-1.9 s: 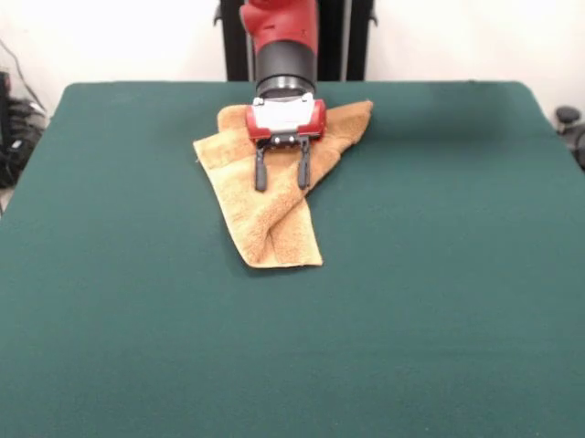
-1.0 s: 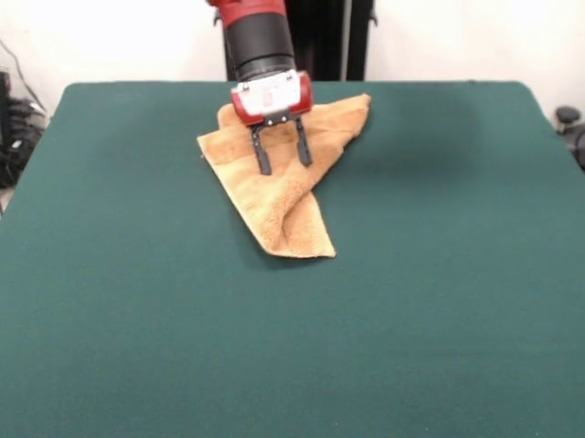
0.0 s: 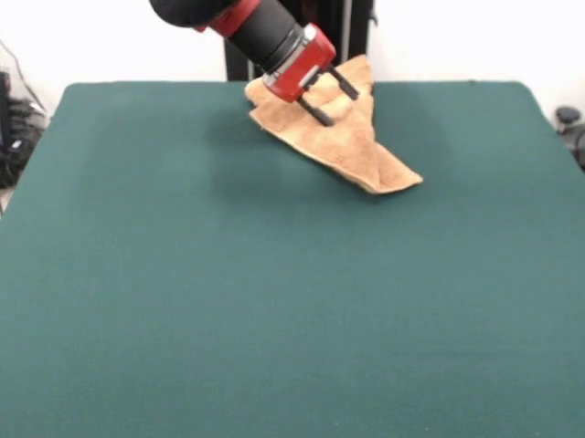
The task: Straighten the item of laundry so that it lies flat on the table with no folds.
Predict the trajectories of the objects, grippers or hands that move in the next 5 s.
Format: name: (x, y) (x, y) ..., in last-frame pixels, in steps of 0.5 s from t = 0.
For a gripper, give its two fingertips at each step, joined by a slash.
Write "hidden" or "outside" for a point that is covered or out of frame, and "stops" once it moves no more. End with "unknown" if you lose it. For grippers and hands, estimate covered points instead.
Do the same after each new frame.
orange towel: (332, 125) (330, 128) (321, 151) (319, 153) (320, 149) (321, 147) (320, 148) (320, 147) (317, 148) (308, 151) (301, 153)
gripper: (350, 98)/(331, 118) (346, 111)/(325, 129) (339, 140)/(316, 155) (336, 145)/(313, 160) (336, 133)/(317, 152) (335, 126)/(317, 147) (332, 128)/(315, 149) (332, 128)/(314, 149) (329, 127)/(311, 148) (319, 133)/(299, 154) (312, 130)/(294, 152)

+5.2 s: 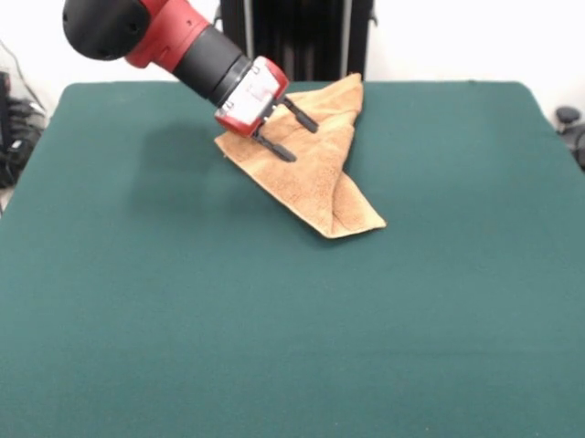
orange towel: (301, 153) (301, 153) (301, 153) (301, 153) (302, 152) (303, 151) (302, 148) (296, 145) (296, 145) (292, 145) (273, 142)
gripper: (311, 130)/(294, 153) (311, 130)/(294, 153) (312, 131)/(295, 153) (312, 131)/(295, 153) (311, 128)/(296, 151) (312, 128)/(296, 151) (312, 126)/(296, 148) (314, 127)/(293, 146) (313, 129)/(291, 146) (310, 129)/(288, 146) (291, 128)/(269, 144)

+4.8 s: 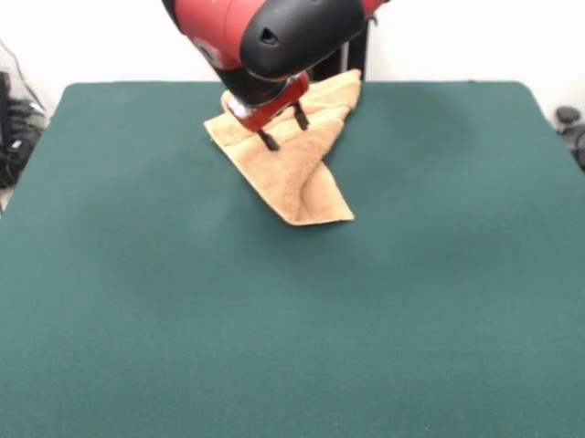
orange towel: (285, 144) (259, 140) (246, 137) (240, 135) (227, 128) (212, 113) (204, 105) (203, 106) (200, 110) stops
gripper: (301, 128)/(279, 145) (273, 126)/(250, 141) (259, 124)/(236, 138) (252, 122)/(229, 136) (240, 116)/(217, 130) (217, 91)/(197, 107) (211, 80)/(191, 95) (213, 91)/(189, 102) (175, 88)/(144, 91) (170, 42)/(136, 37) (224, 60)/(195, 62)

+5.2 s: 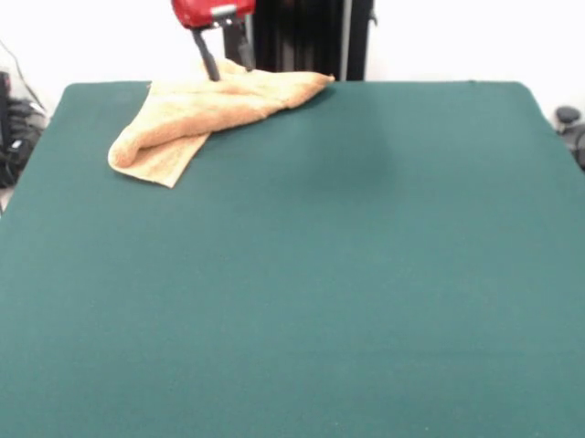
gripper: (247, 69)/(222, 76) (270, 81)/(251, 93) (264, 132)/(238, 137) (270, 168)/(240, 168) (276, 167)/(247, 167) (286, 146)/(259, 151) (278, 99)/(254, 108) (265, 82)/(241, 90) (265, 85)/(241, 93) (265, 87)/(241, 96) (267, 79)/(243, 89)

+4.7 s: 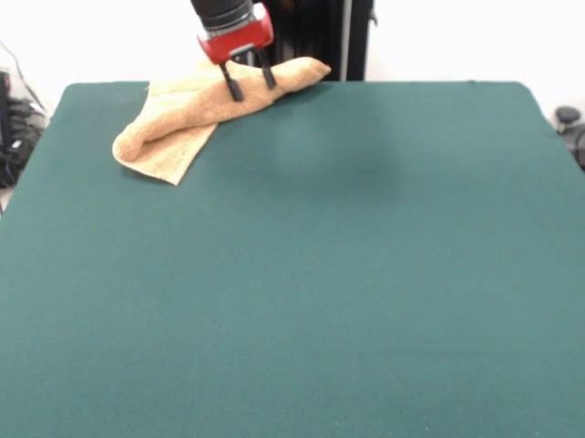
gripper: (266, 86)/(242, 95) (268, 75)/(245, 85) (266, 68)/(243, 79) (263, 66)/(239, 77) (261, 58)/(237, 69) (258, 49)/(235, 60) (261, 39)/(237, 50) (254, 21)/(231, 30) (252, 19)/(230, 27) (244, 29)/(223, 35) (239, 47)/(219, 52)

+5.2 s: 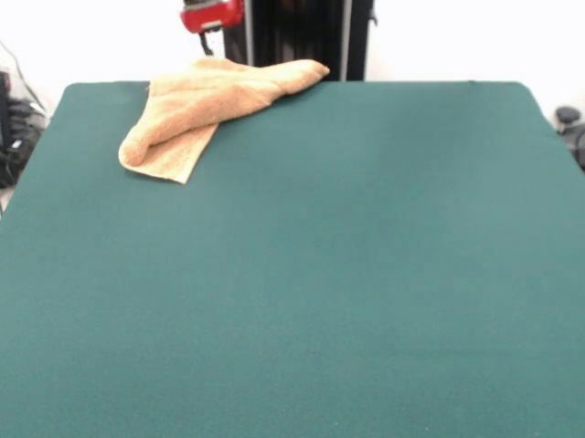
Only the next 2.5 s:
gripper: (237, 57)/(218, 61) (231, 92)/(210, 92) (214, 106)/(194, 103) (214, 106)/(192, 103) (213, 102)/(191, 98) (218, 84)/(196, 79)

